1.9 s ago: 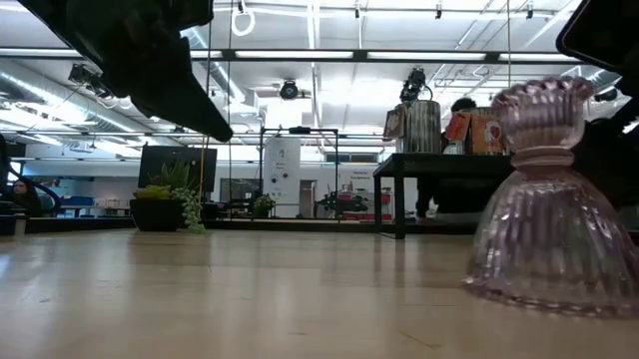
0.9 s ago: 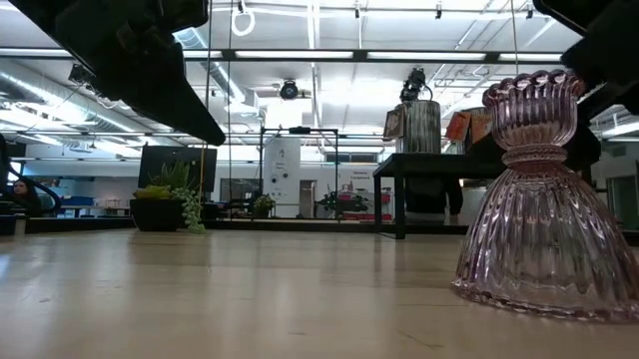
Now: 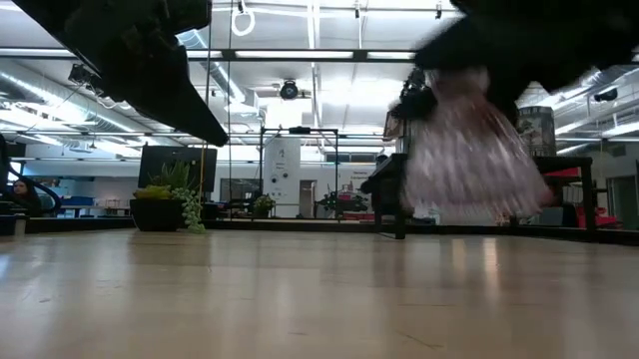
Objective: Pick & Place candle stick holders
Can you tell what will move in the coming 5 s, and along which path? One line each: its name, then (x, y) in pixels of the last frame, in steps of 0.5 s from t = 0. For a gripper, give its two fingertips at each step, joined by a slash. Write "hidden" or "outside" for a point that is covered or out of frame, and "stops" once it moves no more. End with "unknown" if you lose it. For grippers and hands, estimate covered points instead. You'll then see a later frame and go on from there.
pink ribbed glass candlestick holder: (468, 141) (438, 120) (408, 99) (399, 110) (403, 130) (404, 137) stops
robot's left gripper: (226, 142)/(226, 142) (228, 150)/(228, 150) (226, 152)/(226, 151) (225, 153)/(225, 152) (224, 152)/(224, 152) (225, 152)/(224, 151) (224, 152)/(224, 151) (224, 152)/(224, 151) (225, 152)/(225, 151) (244, 121)/(244, 121) outside
robot's right gripper: (412, 71)/(401, 108) outside (376, 55)/(384, 63) (379, 98)/(388, 103) (386, 115)/(395, 121) (389, 125)/(398, 131) (390, 126)/(399, 132) (387, 125)/(401, 133) (396, 102)/(406, 109) outside outside

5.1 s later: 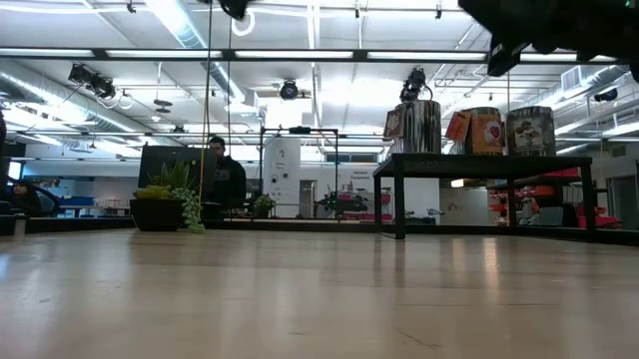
robot's left gripper: outside (276, 76)/(276, 75) (266, 98)/(265, 97) (242, 14)/(241, 12) outside outside outside outside outside (156, 42)/(154, 41) (162, 84)/(161, 83)
robot's right gripper: outside/(460, 2) (425, 91)/(425, 93) (424, 96)/(424, 97) (439, 53)/(439, 55) (480, 62)/(480, 64) (506, 32)/(505, 34) (531, 1)/(530, 4) (509, 42)/(509, 44) (502, 82)/(501, 83) stops

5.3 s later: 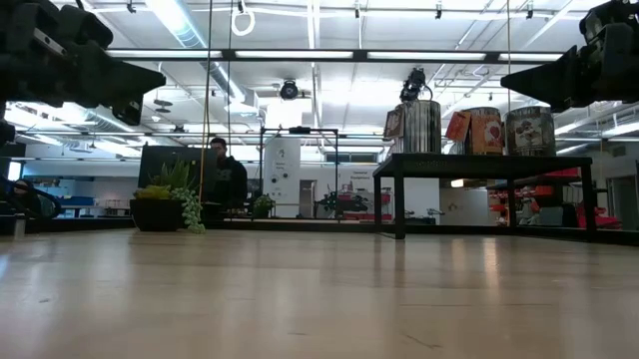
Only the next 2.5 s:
robot's left gripper: (161, 84)/(160, 83) (141, 66)/(139, 64) stops

